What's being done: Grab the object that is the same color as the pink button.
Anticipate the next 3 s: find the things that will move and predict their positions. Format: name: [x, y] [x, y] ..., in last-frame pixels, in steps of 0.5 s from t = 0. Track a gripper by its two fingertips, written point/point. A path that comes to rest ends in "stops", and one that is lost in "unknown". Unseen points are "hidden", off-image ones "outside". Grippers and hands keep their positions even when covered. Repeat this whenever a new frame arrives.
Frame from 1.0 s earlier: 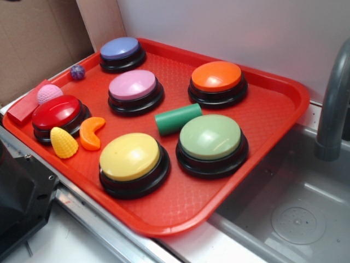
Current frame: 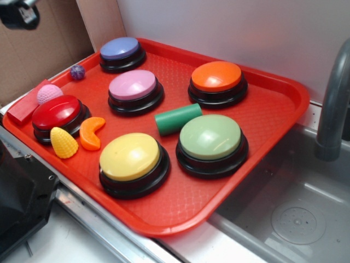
pink golf ball: [50, 96] [50, 96] [50, 96] [50, 92] [50, 85] [50, 77] [50, 73]
red rectangular block: [31, 102] [31, 102] [31, 102] [33, 103] [36, 104] [39, 105] [40, 106]
robot's right gripper: outside/[32, 28] [6, 59]/[48, 57] [14, 77]/[56, 74] [26, 96]/[65, 92] [38, 100]/[71, 96] [42, 90]/[66, 87] [58, 61]/[78, 61]

